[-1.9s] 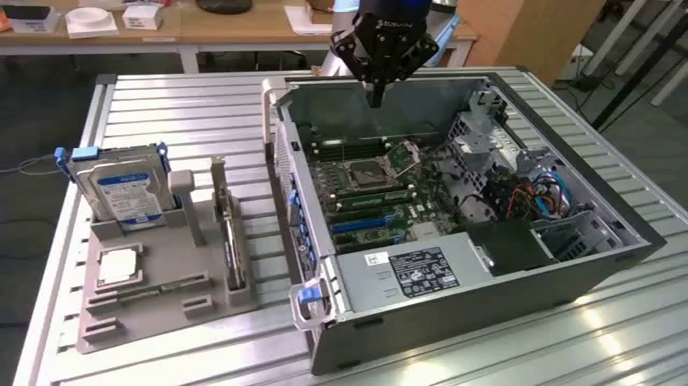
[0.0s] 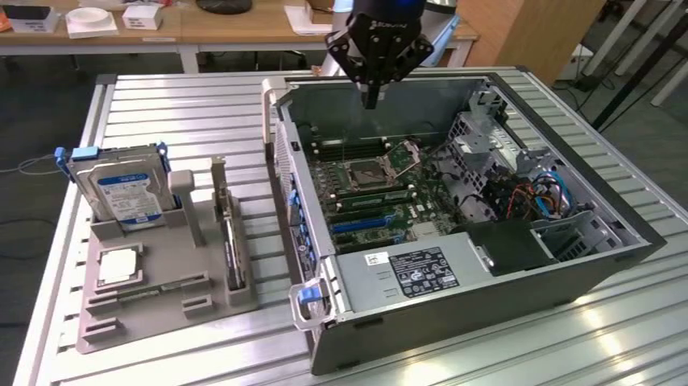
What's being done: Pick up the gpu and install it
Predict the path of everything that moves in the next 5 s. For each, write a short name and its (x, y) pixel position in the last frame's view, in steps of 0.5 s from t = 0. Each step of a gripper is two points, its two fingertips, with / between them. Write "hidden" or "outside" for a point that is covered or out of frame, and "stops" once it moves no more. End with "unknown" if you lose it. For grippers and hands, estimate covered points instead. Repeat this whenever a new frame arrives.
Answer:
gripper: (367, 108)/(366, 108) (364, 109)/(364, 109) (361, 110)/(361, 110) (360, 110)/(360, 110) (360, 110)/(360, 110) (358, 110)/(358, 110) (350, 111)/(350, 111) (342, 113)/(342, 113) (335, 115)/(335, 115) (330, 119)/(330, 119) (323, 123)/(322, 123)

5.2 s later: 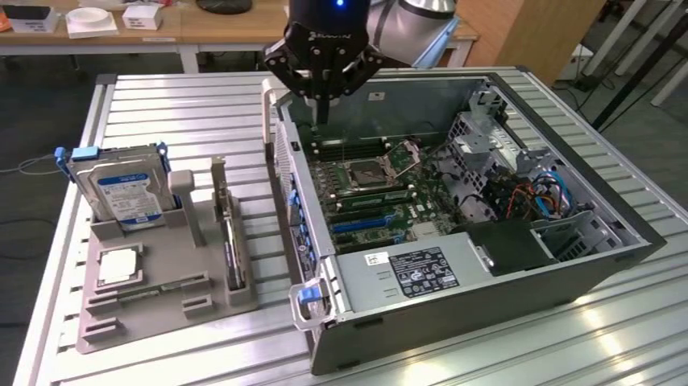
gripper: (319, 124)/(319, 124) (309, 128)/(309, 128) (302, 133)/(302, 133) (295, 138)/(295, 138) (286, 143)/(286, 143) (273, 148)/(273, 148) (261, 152)/(261, 152) (248, 155)/(248, 155) (235, 159)/(235, 159) (224, 162)/(224, 162) (215, 164)/(215, 164)

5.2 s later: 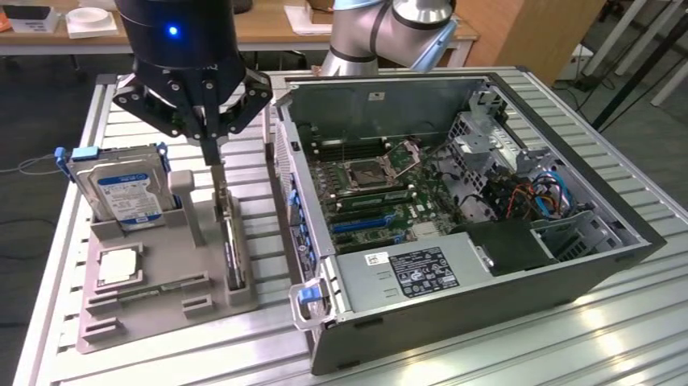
gripper: (215, 164)/(215, 164) (215, 164)/(215, 164) (215, 165)/(215, 165) (216, 167)/(216, 167) (217, 172)/(216, 172) (218, 178)/(217, 178) stops

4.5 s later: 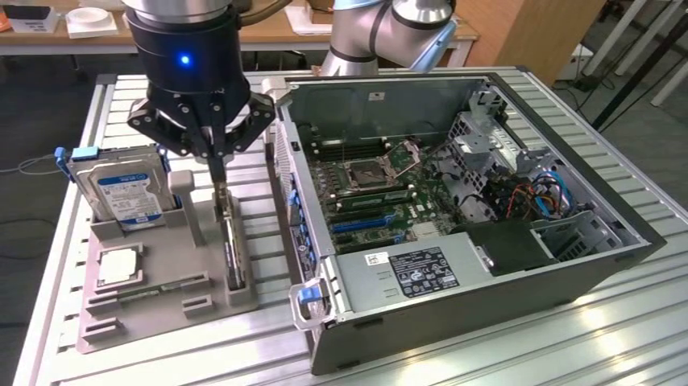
gripper: (221, 180)/(221, 180) (222, 179)/(222, 179) (222, 178)/(222, 178) (222, 179)/(222, 179) (223, 184)/(223, 184) (224, 189)/(224, 189) (226, 196)/(225, 196) (227, 202)/(226, 202) (227, 206)/(227, 206) (228, 210)/(228, 210) (229, 214)/(229, 214)

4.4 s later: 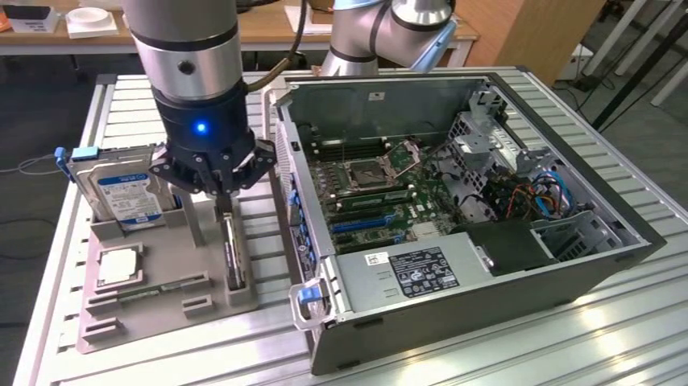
gripper: (228, 210)/(228, 210) (229, 213)/(228, 213) (229, 217)/(229, 217) (230, 221)/(230, 221) (230, 223)/(230, 223) (230, 223)/(230, 223) (230, 223)/(230, 223) (231, 223)/(229, 223) (240, 222)/(220, 224) (243, 221)/(218, 224) (246, 220)/(214, 224)

